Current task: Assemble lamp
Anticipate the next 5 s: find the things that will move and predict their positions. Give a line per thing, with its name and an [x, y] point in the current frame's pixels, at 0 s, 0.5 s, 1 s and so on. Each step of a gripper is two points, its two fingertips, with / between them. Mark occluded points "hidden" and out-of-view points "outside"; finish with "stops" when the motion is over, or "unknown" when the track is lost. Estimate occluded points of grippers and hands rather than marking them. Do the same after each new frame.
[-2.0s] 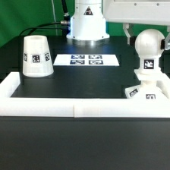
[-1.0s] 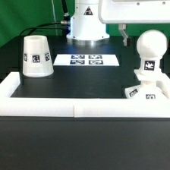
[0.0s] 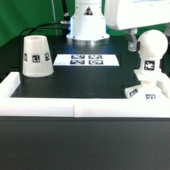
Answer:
gripper: [137, 49]/[162, 44] [143, 50]/[159, 44] [145, 49]/[157, 44] [142, 48]/[162, 45] [138, 47]/[166, 46] [138, 46]/[167, 48] [139, 45]/[166, 48] [138, 45]/outside [137, 47]/outside [141, 51]/[168, 46] [147, 53]/[166, 46]

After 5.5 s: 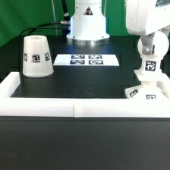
white lamp bulb: [153, 53] [153, 53] [154, 53] [153, 53] [151, 52] [149, 53] stops
white lamp base: [149, 90] [149, 90] [149, 90] [149, 90] [146, 90] [144, 90] stops
gripper: [150, 53]/[160, 47] [148, 52]/[162, 47] [143, 51]/[167, 48] [139, 49]/[168, 50] [139, 48]/[166, 51] [138, 47]/[162, 52] [134, 43]/[167, 48] [133, 42]/[167, 45] [133, 43]/[167, 45] [119, 41]/[150, 43] [84, 46]/[114, 48]

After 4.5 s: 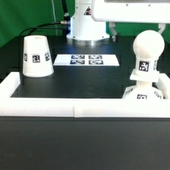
white lamp shade: [37, 56] [37, 56] [37, 56] [37, 56] [37, 56] [37, 56] [37, 56] [37, 56] [37, 56] [37, 54] [47, 50]
gripper: [119, 41]/[150, 43] [84, 46]/[114, 48] [86, 47]/[115, 49] [66, 40]/[93, 41] [53, 32]/[79, 33] [49, 34]/[75, 35] [40, 36]/[65, 36] [36, 42]/[61, 42] [43, 43]/[54, 43] [48, 43]/[50, 43] [57, 39]/[58, 39]

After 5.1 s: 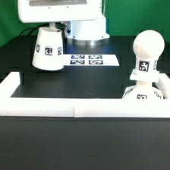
white lamp base: [143, 90] [143, 90] [143, 90] [143, 90] [143, 90] [144, 90] [144, 90] [144, 90] [142, 90] [141, 90] [139, 90]
white lamp shade: [49, 49] [70, 31] [69, 32] [87, 24] [112, 10] [122, 5] [129, 4] [142, 5] [145, 32] [145, 47] [142, 54]
gripper: [61, 37]/[62, 37] [80, 19]/[82, 19] [81, 18]/[83, 18] [100, 11]/[102, 10] outside outside outside outside [163, 14]/[165, 14] [161, 29]/[164, 29] [152, 29]/[165, 27]

